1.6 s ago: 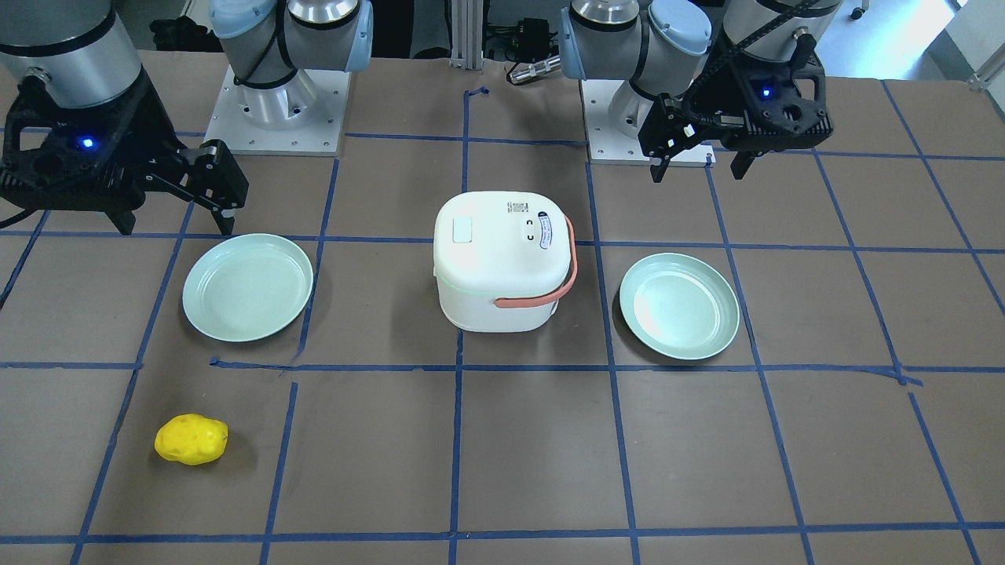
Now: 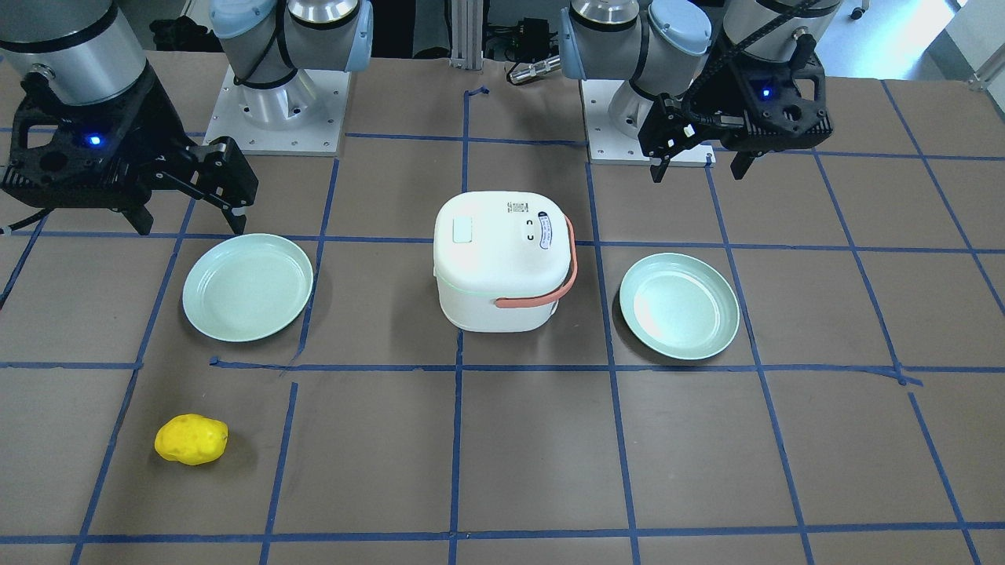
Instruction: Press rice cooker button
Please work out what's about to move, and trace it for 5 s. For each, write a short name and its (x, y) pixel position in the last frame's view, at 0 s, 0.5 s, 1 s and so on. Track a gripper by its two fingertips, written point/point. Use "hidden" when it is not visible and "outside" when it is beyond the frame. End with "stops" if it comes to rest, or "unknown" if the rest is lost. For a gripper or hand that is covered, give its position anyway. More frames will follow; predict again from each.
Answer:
robot's right gripper: (236, 228)/(147, 226) (250, 234)/(193, 234) (345, 221)/(328, 222) (406, 221)/(405, 221) (441, 234)/(441, 234) (454, 235)/(453, 235) stops

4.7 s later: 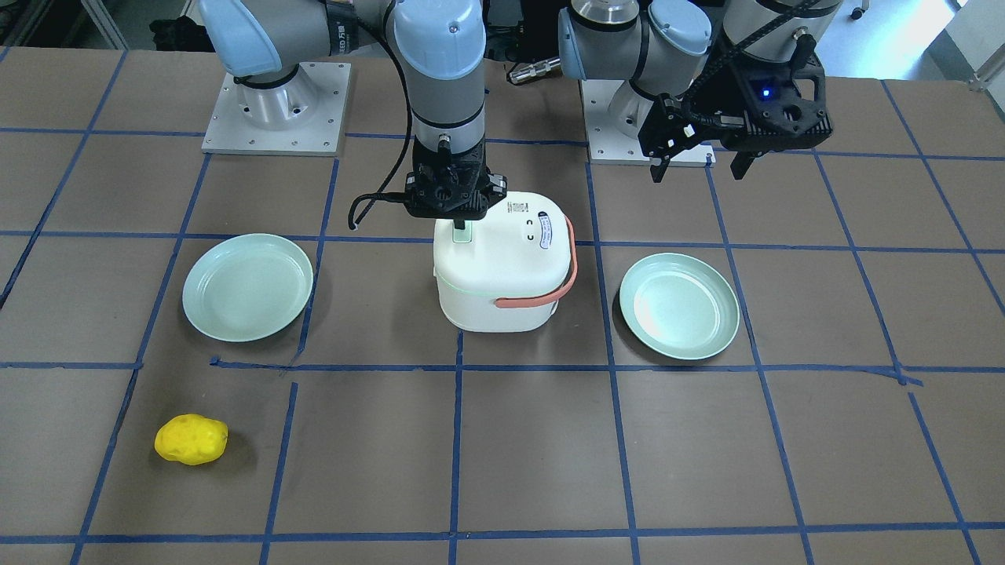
robot's right gripper: (457, 227)/(456, 227) (458, 229)/(458, 229) (458, 231)/(457, 231) (456, 220)/(456, 220) (414, 237)/(386, 235) (363, 243)/(283, 237) (289, 225)/(202, 224) (233, 219)/(140, 221) (197, 217)/(100, 219) (195, 211)/(98, 212) (193, 205)/(97, 206)

